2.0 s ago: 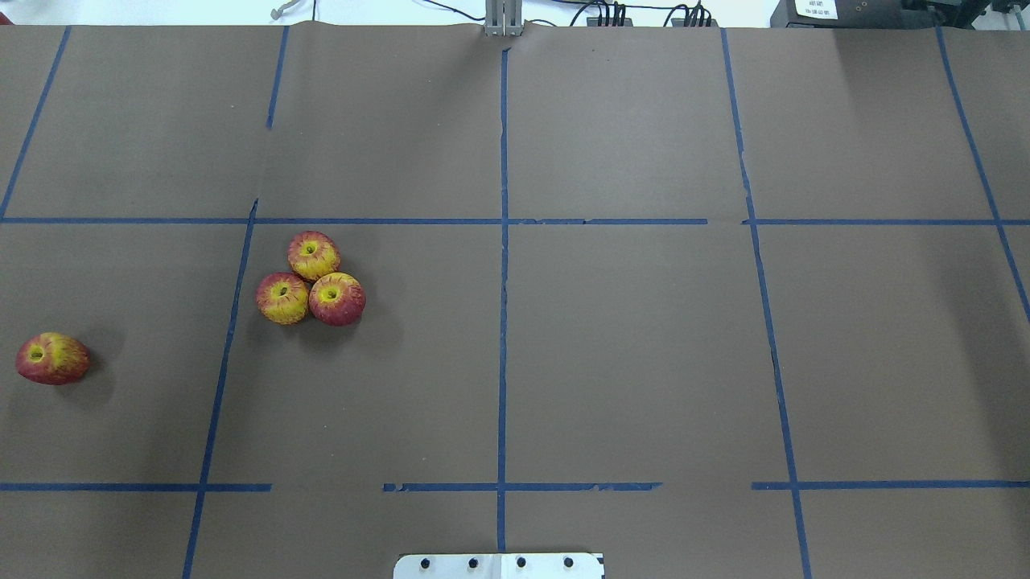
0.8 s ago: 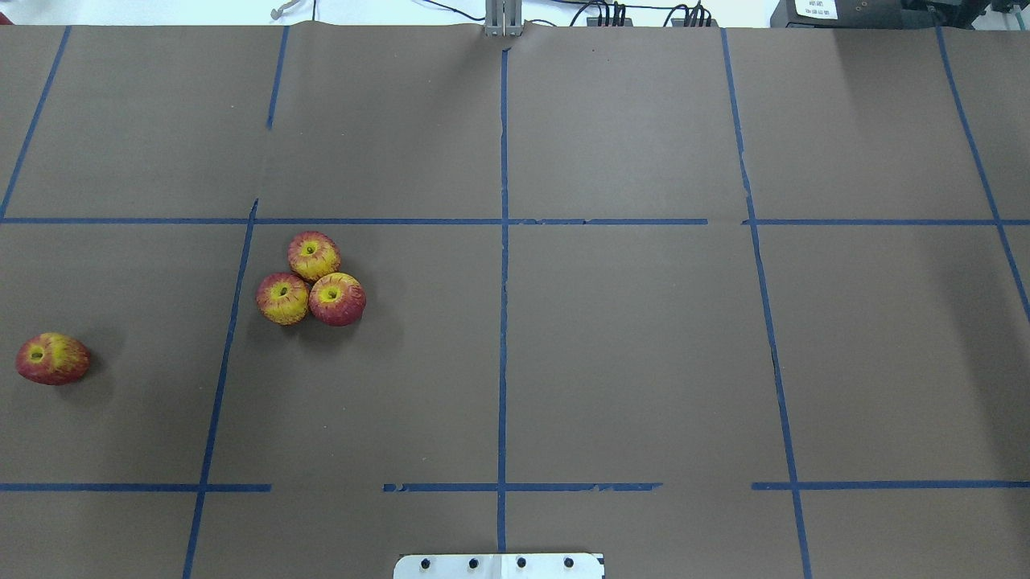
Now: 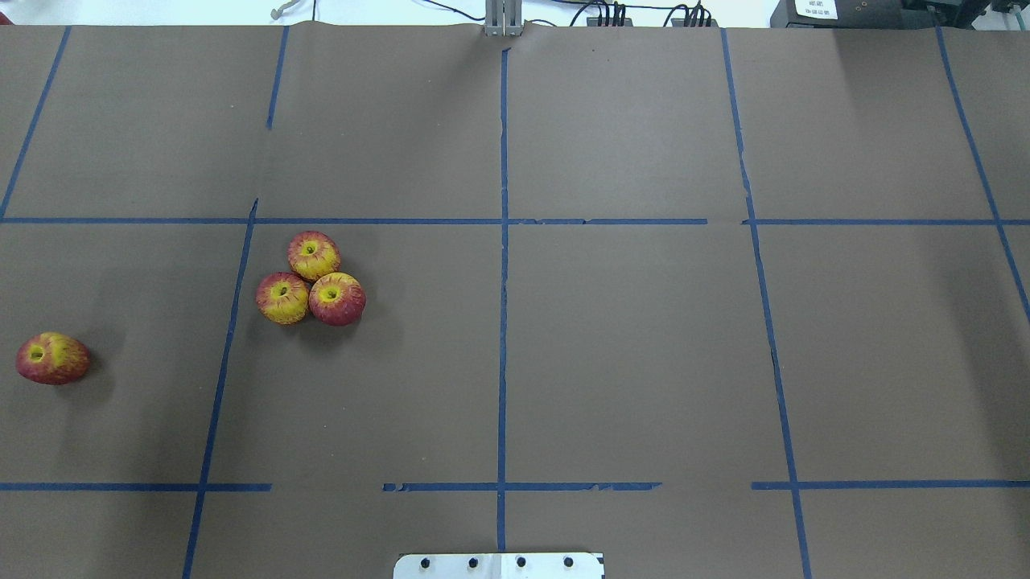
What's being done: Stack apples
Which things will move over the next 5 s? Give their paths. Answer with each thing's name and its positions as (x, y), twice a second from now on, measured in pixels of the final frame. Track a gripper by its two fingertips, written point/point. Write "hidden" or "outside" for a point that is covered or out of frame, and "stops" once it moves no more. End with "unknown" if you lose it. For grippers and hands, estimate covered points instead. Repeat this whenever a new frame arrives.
red-yellow apple: (53, 359) (53, 359) (53, 359) (53, 359) (53, 359) (53, 359) (55, 358) (68, 356) (167, 295) (221, 270) (253, 264)
robot's left gripper: outside outside/(38, 346) outside/(60, 335) (5, 339)/(69, 332) (11, 349)/(74, 343) (22, 369)/(84, 364) (37, 377)/(85, 373) (82, 362)/(128, 354) (167, 312)/(215, 295) (213, 291)/(260, 268) (253, 290)/(297, 267)

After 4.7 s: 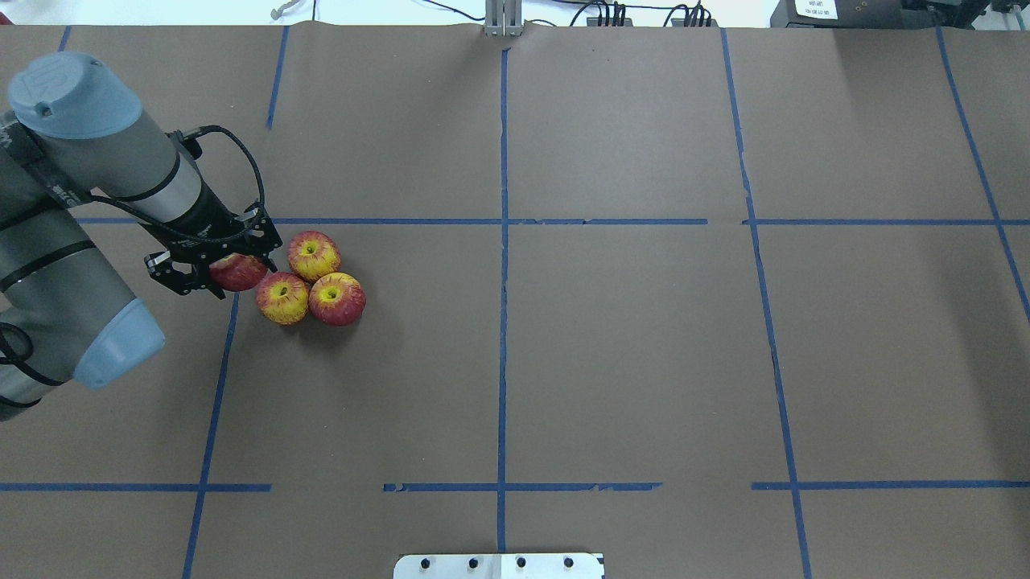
red-yellow apple: (235, 265) (262, 264) (288, 262) (297, 270) (301, 276) (298, 277) stops
robot's left gripper: (225, 292)/(271, 269) (263, 290)/(307, 267) (276, 290)/(319, 267) (284, 295)/(327, 272) (288, 304)/(331, 282) (284, 305)/(327, 283) (280, 305)/(327, 282) (269, 303)/(328, 273) (205, 273)/(271, 241) (106, 233)/(179, 203) outside/(28, 208)

